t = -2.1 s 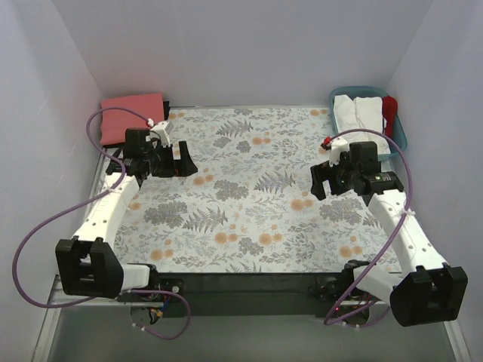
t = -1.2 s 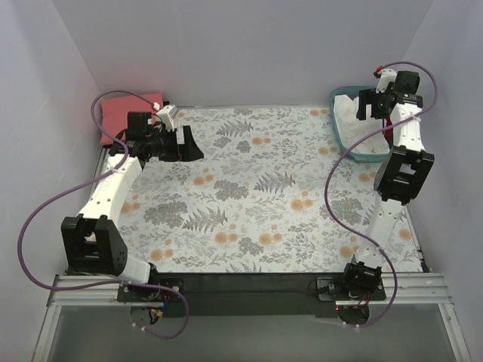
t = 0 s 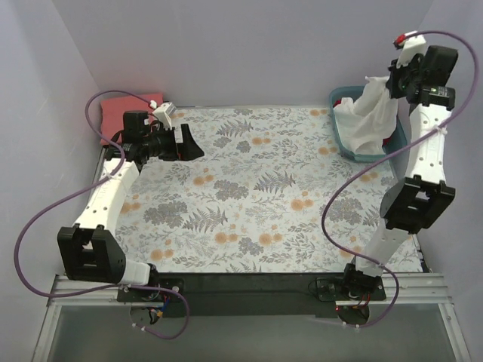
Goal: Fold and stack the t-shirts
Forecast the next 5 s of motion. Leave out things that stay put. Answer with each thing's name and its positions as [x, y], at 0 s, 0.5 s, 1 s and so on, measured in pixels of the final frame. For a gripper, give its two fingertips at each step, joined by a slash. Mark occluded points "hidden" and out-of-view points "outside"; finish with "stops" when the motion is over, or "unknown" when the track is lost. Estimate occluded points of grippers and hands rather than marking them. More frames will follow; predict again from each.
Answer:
white t-shirt: [367, 119] [374, 90] [315, 116] [277, 174] [270, 189] [270, 189] [268, 188] [254, 188] [227, 195] [236, 205] [237, 206]
robot's left gripper: [184, 153]/[204, 153] [181, 149]/[202, 150] [178, 148]/[200, 148] [183, 157]/[203, 166] [213, 211]/[226, 227] [232, 217]/[239, 233] [232, 222]/[232, 223] [172, 168]/[173, 168] [126, 175]/[127, 175] [137, 200]/[138, 201] [142, 206]/[144, 207]
robot's right gripper: [389, 83]/[389, 83] [420, 5]/[420, 5] [345, 23]/[345, 23] [317, 121]/[335, 115] [313, 192]/[326, 187] [305, 202]/[314, 199] [306, 203]/[307, 203] [319, 180]/[319, 180] [326, 209]/[326, 209] [311, 207]/[315, 199] [282, 193]/[288, 187]

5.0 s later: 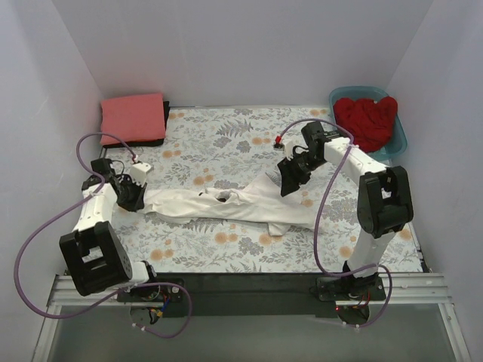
white t-shirt: [237, 206] [237, 206] [237, 203] [236, 200] [243, 225] stops
robot's left gripper: [143, 206]/[144, 206] [143, 201]/[144, 202] [144, 194]/[145, 195] [140, 184]/[142, 184] [143, 194]/[144, 194] stops
robot's right gripper: [282, 194]/[287, 189] [277, 207]/[281, 202] [283, 191]/[283, 191] [293, 225]/[293, 225] [293, 215]/[295, 210] [307, 227]/[310, 222] [306, 237]/[309, 233] [301, 237]/[305, 232] [298, 231]/[301, 227] stops

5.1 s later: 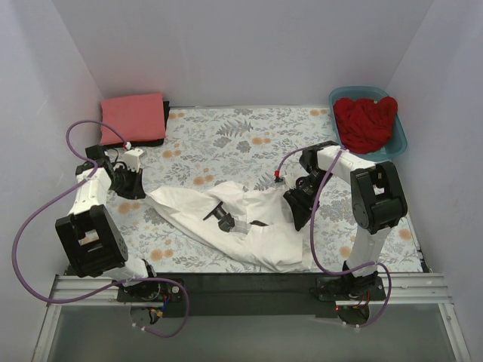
white t-shirt: [243, 225] [243, 225] [243, 225] [244, 223] [246, 220] [242, 159] [251, 153] [268, 162] [243, 214] [234, 224] [238, 210]
robot's left gripper: [144, 196]/[145, 196] [144, 195]/[145, 196] [144, 195]/[145, 196] [144, 195]/[145, 196] [142, 180]/[143, 181] [126, 126]/[128, 126] [97, 88]/[100, 89] [22, 95]/[27, 95] [103, 125]/[106, 125] [154, 167]/[155, 167] [154, 142]/[156, 142]
robot's right gripper: [296, 230]/[300, 227] [296, 225]/[298, 222] [294, 227]/[296, 225] [294, 228]/[295, 226] [296, 200]/[296, 200] [327, 102]/[327, 102] [406, 47]/[406, 47] outside [373, 85]/[373, 85] [317, 133]/[317, 133] [312, 112]/[312, 112]

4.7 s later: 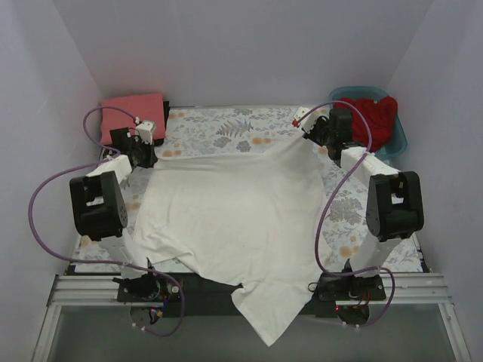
white t-shirt: [238, 222] [238, 202] [239, 193] [239, 201] [239, 208] stops
robot's left gripper: [156, 159]/[157, 159] [155, 140]/[156, 140] [151, 143]/[152, 144] [149, 150]/[150, 150] [148, 154]/[149, 155] [145, 164]/[152, 170] [150, 150]/[158, 155] [153, 158]/[162, 162] [166, 162]/[173, 167] [257, 167]/[261, 176] [266, 174]/[272, 180]
robot's right gripper: [313, 128]/[313, 128] [312, 112]/[312, 112] [315, 111]/[315, 111] [307, 138]/[307, 138] [304, 169]/[304, 169] [298, 194]/[303, 177] [304, 164]/[315, 159] [308, 163]/[318, 161] [308, 164]/[311, 164] stops

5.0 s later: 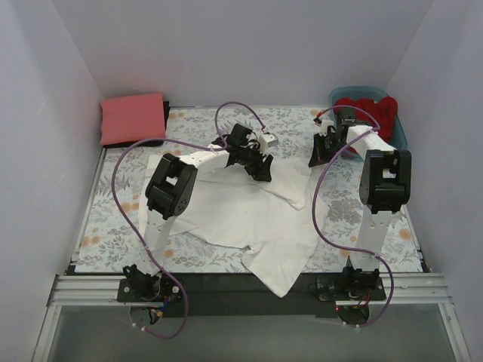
robot's left gripper: [266, 173]/[271, 180] [271, 176]/[273, 180] [271, 176]/[272, 177] [268, 182]/[268, 183] [259, 192]/[260, 199] [281, 198]/[279, 209] [289, 209]/[287, 220] [290, 215]/[290, 216] [295, 215]/[295, 216] [290, 210]/[288, 220] [200, 155]/[208, 159]
robot's right gripper: [310, 165]/[310, 165] [311, 165]/[311, 165] [312, 167]/[312, 167] [314, 169]/[314, 169] [314, 174]/[314, 174] [313, 175]/[313, 175] [314, 175]/[314, 175] [313, 176]/[313, 176] [314, 175]/[314, 175] [317, 174]/[317, 174] [319, 162]/[321, 162]

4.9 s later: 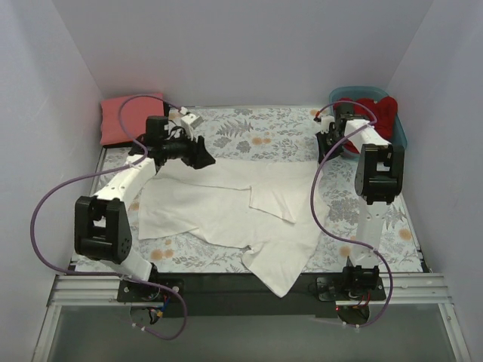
white t-shirt: [239, 210] [239, 210] [241, 205] [242, 191] [242, 183] [242, 183] [242, 183] [242, 183] [242, 183] [242, 183] [244, 188]
robot's left gripper: [208, 155]/[216, 161] [165, 162]/[175, 162] [160, 172]/[170, 171] [164, 155]/[174, 154] [162, 149]/[173, 151] [163, 198]/[172, 202] [160, 197]/[170, 202] [157, 203]/[165, 211] [155, 205]/[158, 216] [155, 215]/[156, 218] [154, 216]/[154, 218]
robot's right gripper: [320, 162]/[320, 162] [309, 154]/[311, 154] [310, 175]/[311, 174] [311, 148]/[314, 146] [306, 144]/[321, 127] [314, 228]/[319, 216] [307, 228]/[312, 216] [310, 224]/[310, 224] [310, 224]/[310, 224] stops

